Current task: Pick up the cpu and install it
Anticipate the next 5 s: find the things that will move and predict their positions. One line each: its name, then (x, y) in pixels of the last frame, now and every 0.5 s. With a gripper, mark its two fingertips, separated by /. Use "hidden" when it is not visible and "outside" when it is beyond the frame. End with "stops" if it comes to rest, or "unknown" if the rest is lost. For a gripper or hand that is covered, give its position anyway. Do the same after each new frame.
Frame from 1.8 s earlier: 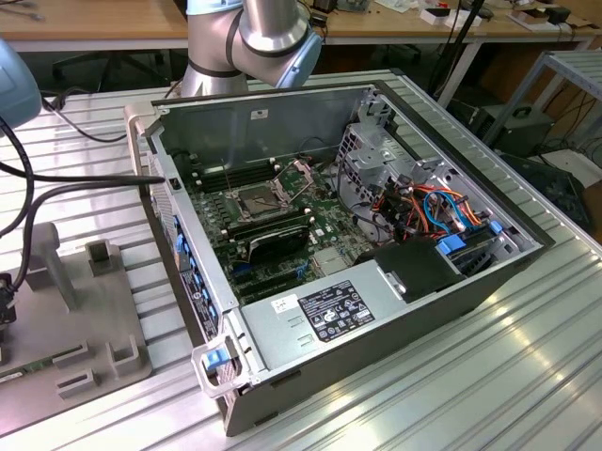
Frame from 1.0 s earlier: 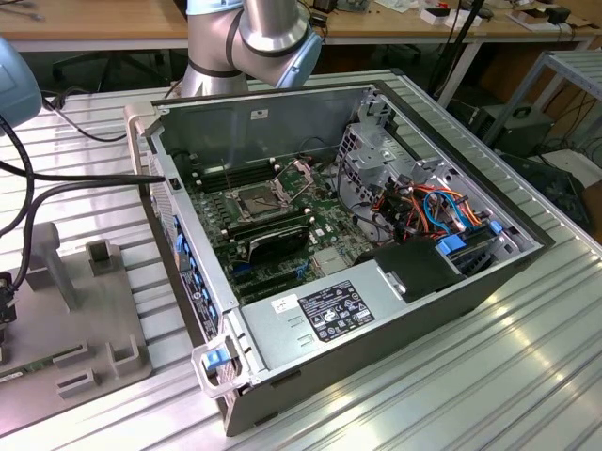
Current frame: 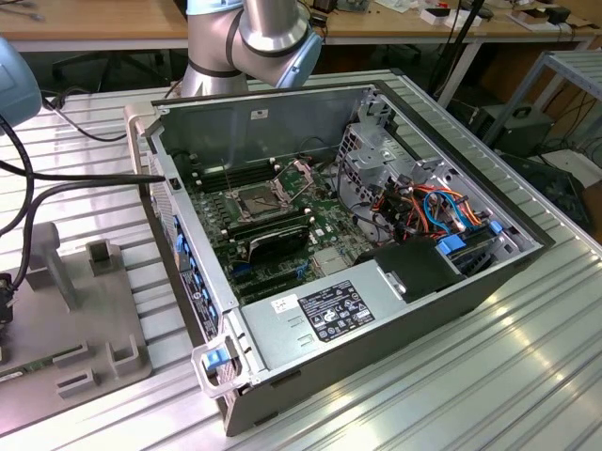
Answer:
gripper: (2, 335)/outside (1, 335)/outside (1, 335)/outside outside outside outside outside outside outside outside outside

